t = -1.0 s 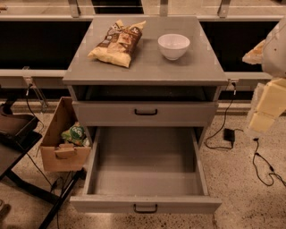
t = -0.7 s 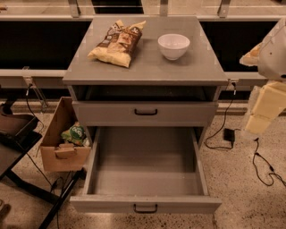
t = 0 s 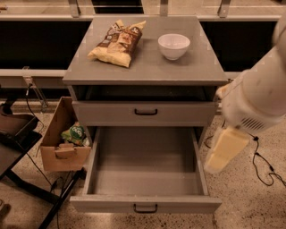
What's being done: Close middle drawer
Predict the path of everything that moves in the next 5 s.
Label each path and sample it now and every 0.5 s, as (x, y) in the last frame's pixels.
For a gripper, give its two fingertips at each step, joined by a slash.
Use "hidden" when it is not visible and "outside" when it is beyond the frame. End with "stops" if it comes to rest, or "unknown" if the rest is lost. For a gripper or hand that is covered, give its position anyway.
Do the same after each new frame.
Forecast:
grey drawer with black handle: (146, 170) (146, 170) (146, 170) (146, 170) (146, 170) (146, 170) (146, 170) (146, 170) (146, 170) (146, 161) (146, 157)
robot gripper: (212, 171)/(208, 161) (184, 200)/(182, 190) (173, 218)/(173, 207) (167, 227)/(167, 218) (167, 227)/(167, 218) (165, 227)/(164, 224) (166, 227)/(165, 225) (166, 227)/(164, 223) (164, 225)/(162, 217) (161, 216)/(159, 209) (160, 213)/(159, 206)

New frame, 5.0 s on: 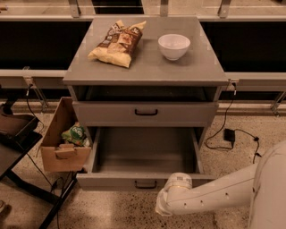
grey drawer with black handle: (146, 157) (146, 157) (146, 157) (146, 153) (146, 149) (146, 145) (146, 141) (146, 138) (146, 135) stops
robot gripper: (160, 213)/(159, 206) (160, 211)/(159, 204) (164, 208)/(163, 201) (166, 201)/(165, 194) (168, 194)/(167, 187) (168, 186)/(167, 179) (168, 178)/(167, 171) (168, 172)/(167, 166) (168, 163)/(168, 157) (169, 165)/(169, 158) (174, 168)/(173, 161)

